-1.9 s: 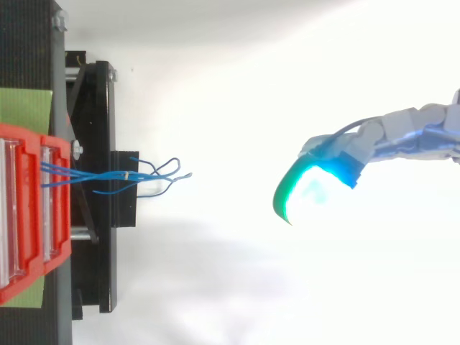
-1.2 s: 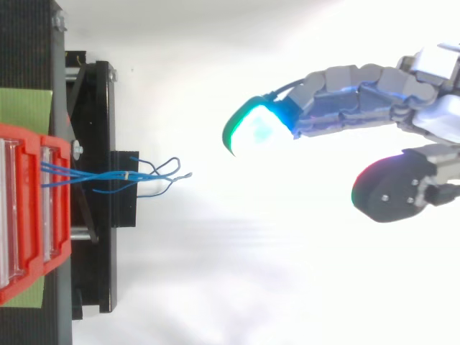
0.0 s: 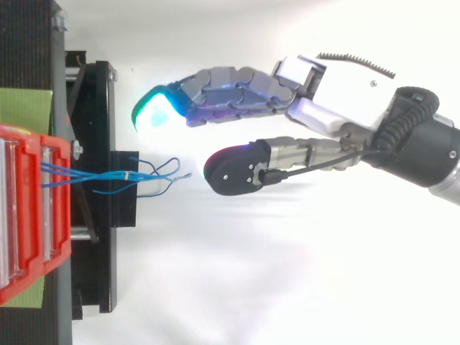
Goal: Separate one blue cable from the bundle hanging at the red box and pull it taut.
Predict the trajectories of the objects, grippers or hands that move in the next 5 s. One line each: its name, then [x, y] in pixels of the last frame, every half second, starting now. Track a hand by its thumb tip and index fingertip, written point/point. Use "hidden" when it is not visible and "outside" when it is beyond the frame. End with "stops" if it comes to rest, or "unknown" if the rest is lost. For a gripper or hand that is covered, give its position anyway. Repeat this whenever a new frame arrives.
blue cable: [129, 175] [129, 180] [129, 183] [129, 180] [129, 180] [129, 179] [129, 177] [131, 177] [135, 172] [141, 164] [149, 168]
blue cable: [128, 177] [128, 182] [129, 184] [128, 182] [126, 181] [126, 180] [126, 180] [129, 180] [133, 174] [139, 166] [147, 170]
blue cable: [124, 175] [124, 179] [124, 180] [124, 178] [124, 178] [124, 177] [124, 177] [125, 177] [129, 172] [135, 166] [143, 170]
five-fingered robot hand: [201, 170]/[142, 135] [166, 227]/[116, 201] [158, 232]/[125, 219] [153, 225]/[125, 217] [138, 224]/[115, 214] [138, 219]/[114, 211] [139, 211]/[118, 208] [142, 216]/[124, 209] [141, 200]/[126, 200] [140, 175]/[129, 189] [144, 179]/[138, 192]

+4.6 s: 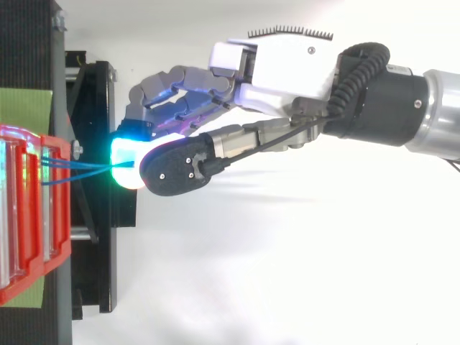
blue cable: [142, 162] [151, 169] [158, 176] [160, 183] [162, 180] [164, 177] [165, 172] [164, 165] [160, 147] [160, 150] [160, 152]
blue cable: [140, 165] [149, 172] [156, 179] [158, 186] [160, 183] [163, 181] [163, 176] [162, 168] [160, 152] stops
blue cable: [137, 165] [145, 172] [152, 179] [155, 185] [156, 182] [158, 179] [159, 175] [157, 167] [152, 151] [152, 153] [153, 155]
five-fingered robot hand: [139, 170]/[129, 187] [145, 181]/[141, 194] [151, 192]/[150, 201] [158, 206]/[154, 208] [162, 216]/[155, 211] [166, 226]/[157, 215] [163, 219]/[157, 210] [150, 185]/[155, 196] [155, 201]/[147, 186] [144, 181]/[147, 185] [139, 174]/[148, 185]

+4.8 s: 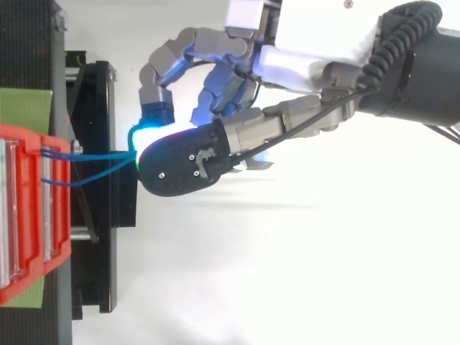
blue cable: [160, 151] [160, 152] [161, 154] [161, 155] [161, 156] [161, 155] [162, 159] [163, 160] [164, 160] [164, 162] [164, 163]
blue cable: [160, 155] [160, 157] [161, 159] [161, 161] [161, 162] [161, 162] [161, 164] [162, 164] [162, 164] [162, 170] [162, 176]
blue cable: [152, 154] [153, 156] [154, 159] [155, 161] [155, 162] [155, 161] [155, 164] [155, 175] [155, 189] stops
five-fingered robot hand: [137, 170]/[147, 184] [141, 181]/[149, 187] [144, 193]/[150, 189] [146, 201]/[152, 191] [142, 194]/[152, 192] [148, 205]/[152, 192] [139, 184]/[152, 193] [139, 185]/[152, 194] [149, 208]/[152, 194] [146, 202]/[152, 195] [142, 197]/[152, 195]

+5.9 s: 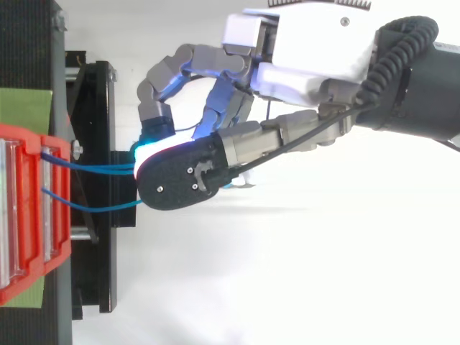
blue cable: [162, 171] [162, 187] [161, 199] [162, 179] [164, 172] [163, 171] [163, 171] [160, 190] [159, 195] [158, 195] [147, 197]
blue cable: [155, 197] [155, 199] [154, 210] [154, 205] [152, 215] [147, 223] [142, 232] [144, 229] [145, 234] [143, 234] [136, 241]
five-fingered robot hand: [135, 180]/[152, 196] [144, 198]/[155, 196] [153, 218]/[152, 198] [148, 205]/[149, 201] [153, 218]/[149, 201] [148, 204]/[149, 197] [144, 191]/[148, 193] [155, 211]/[147, 195] [152, 196]/[148, 196] [147, 173]/[156, 191] [163, 178]/[168, 189]

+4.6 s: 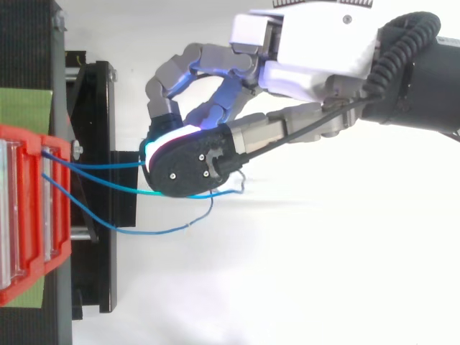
blue cable: [167, 159] [174, 155] [175, 144] [178, 147] [185, 165] [185, 174] stops
blue cable: [158, 193] [144, 198] [141, 188] [141, 189] [139, 198] [138, 203] stops
blue cable: [142, 233] [135, 243] [134, 238] stops
five-fingered robot hand: [146, 166]/[159, 188] [167, 181]/[170, 189] [170, 153]/[176, 176] [166, 165]/[179, 180] [173, 185]/[183, 196] [178, 193]/[184, 203] stops

